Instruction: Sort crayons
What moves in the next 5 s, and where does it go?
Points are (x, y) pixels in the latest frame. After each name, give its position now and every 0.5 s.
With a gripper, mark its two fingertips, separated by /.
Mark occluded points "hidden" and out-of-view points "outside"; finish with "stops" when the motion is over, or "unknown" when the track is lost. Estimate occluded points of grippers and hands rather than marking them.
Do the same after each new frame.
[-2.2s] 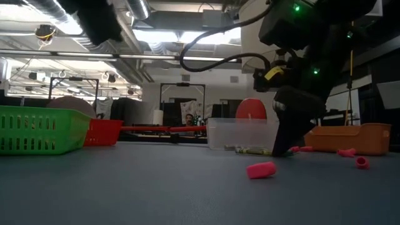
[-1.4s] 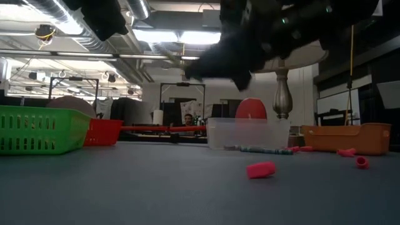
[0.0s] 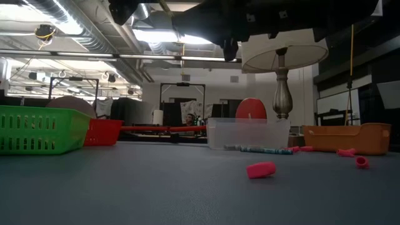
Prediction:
yellow crayon: (171, 16) (171, 16) (170, 15) (142, 35) (90, 71) (65, 75) (45, 74) (35, 84) hidden hidden hidden
robot's left gripper: outside outside outside (156, 1)/outside (85, 59)/(85, 58) (84, 46)/(84, 46) (47, 70)/(47, 69) (37, 98)/(36, 95) (44, 97)/(42, 94) (45, 97)/(43, 93) (74, 84)/(74, 79)
robot's right gripper: (174, 23)/(175, 25) (175, 25)/(175, 26) (175, 25)/(175, 26) (175, 29)/(178, 38) (190, 78)/(193, 84) (190, 79)/(193, 85) (200, 98)/(204, 101) (244, 140)/(250, 138) (254, 150)/(262, 150) (256, 155)/(264, 155) (259, 156)/(262, 157)

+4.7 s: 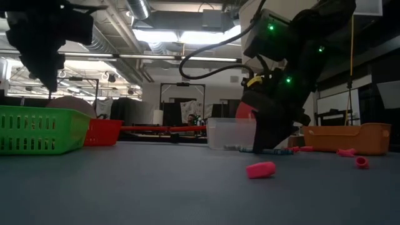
blue crayon: (266, 151) (263, 151) (236, 119) (203, 79) (170, 39) (171, 40) (172, 41) (170, 38) (168, 34) (166, 30) (59, 37)
robot's left gripper: (53, 93)/(52, 89) (86, 78)/(86, 74) (102, 64)/(101, 59) (107, 59)/(106, 54) (140, 41)/(139, 35) (168, 34)/(168, 29) (171, 28)/(170, 24) (170, 27)/(170, 26) (170, 27)/(170, 26) (169, 21)/(168, 20) (75, 22)/(74, 20)
robot's right gripper: (257, 156)/(264, 156) (259, 156)/(260, 156) (231, 142)/(231, 142) (184, 80)/(185, 82) (173, 43)/(173, 45) (173, 41)/(173, 43) (173, 40)/(173, 42) (173, 41)/(173, 43) (173, 41)/(173, 43) (174, 45)/(175, 54) (185, 65)/(184, 74)

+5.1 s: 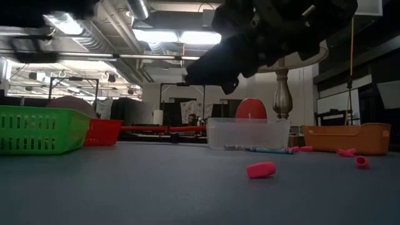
teal crayon: (270, 150) (270, 150) (270, 150) (270, 150) (270, 150) (270, 150) (270, 150) (265, 150) (249, 142) (232, 134) (197, 82)
robot's left gripper: outside outside outside outside outside outside outside outside (89, 36)/(86, 25) (117, 47)/(116, 40) (125, 49)/(125, 43)
robot's right gripper: (188, 70)/(186, 78) (201, 96)/(200, 104) (229, 107)/(228, 113) (264, 130)/(266, 129) (263, 133)/(266, 131) (268, 152)/(271, 149) (272, 159)/(274, 157) (273, 160)/(274, 159) (270, 159)/(270, 159) (249, 150)/(250, 151) (196, 93)/(196, 94)

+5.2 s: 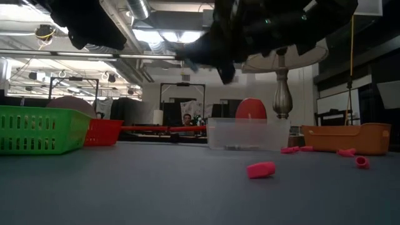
teal crayon: (177, 50) (173, 23) (173, 24) (173, 24) (173, 24) (173, 24) (173, 25) stops
robot's left gripper: (125, 48)/(125, 42) (158, 17)/(157, 8) (172, 13)/(171, 3) (173, 10)/(172, 10) (172, 10)/(172, 9) (172, 10)/(172, 9) (172, 12)/(172, 11) stops
robot's right gripper: (180, 56)/(180, 57) (173, 23)/(173, 24) (173, 23)/(173, 24) (173, 23)/(173, 24) (173, 20)/(173, 27) (173, 20)/(173, 30) (187, 13)/(187, 23) outside outside (294, 3)/(294, 3) (314, 31)/(314, 31)

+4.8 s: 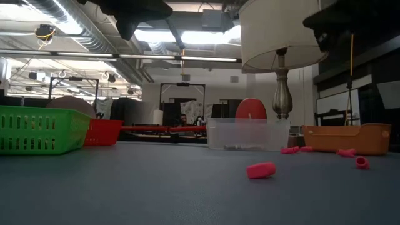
robot's left gripper: (170, 14)/(170, 13) (170, 14)/(170, 13) (166, 7)/(166, 6) outside outside outside outside outside (133, 63)/(132, 63) (153, 27)/(153, 27) outside
robot's right gripper: (304, 22)/(304, 23) (325, 25)/(325, 25) (323, 44)/(323, 44) (315, 58)/(315, 58) stops

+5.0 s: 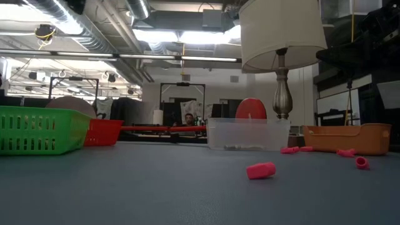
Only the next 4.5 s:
robot's left gripper: outside outside (86, 13)/(86, 13) (99, 35)/(99, 35) (103, 52)/(103, 52) stops

